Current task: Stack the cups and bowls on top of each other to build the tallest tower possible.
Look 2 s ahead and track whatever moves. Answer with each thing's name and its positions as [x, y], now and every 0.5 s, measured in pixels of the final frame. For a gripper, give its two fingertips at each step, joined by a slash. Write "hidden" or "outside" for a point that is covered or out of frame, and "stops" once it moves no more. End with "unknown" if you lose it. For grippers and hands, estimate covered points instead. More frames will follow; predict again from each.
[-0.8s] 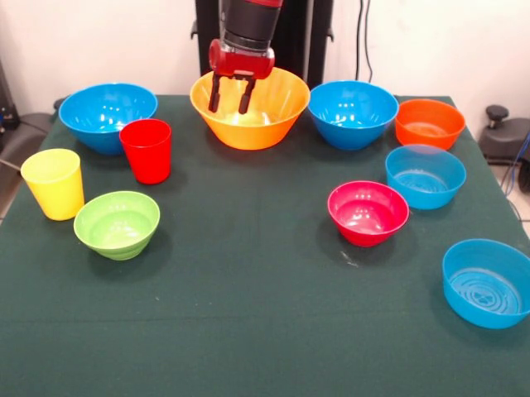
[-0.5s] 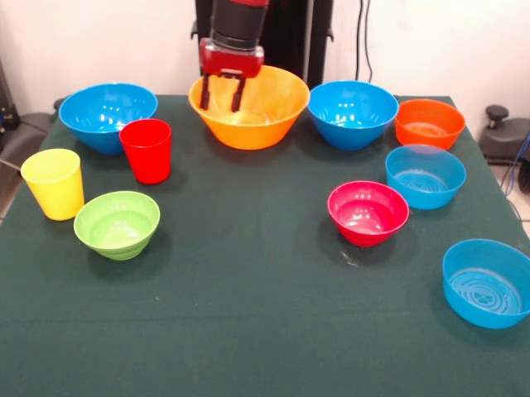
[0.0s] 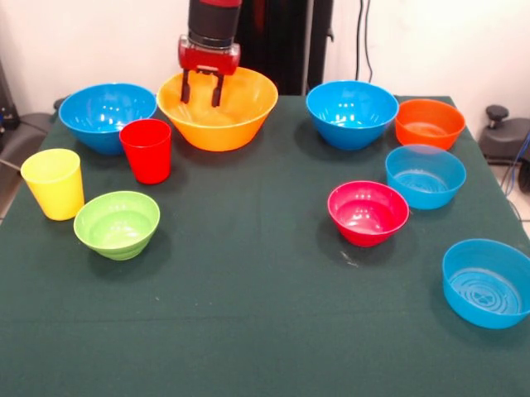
robot gripper: [185, 102]/[215, 106] [192, 107]/[223, 110] [197, 110]/[227, 112] stops

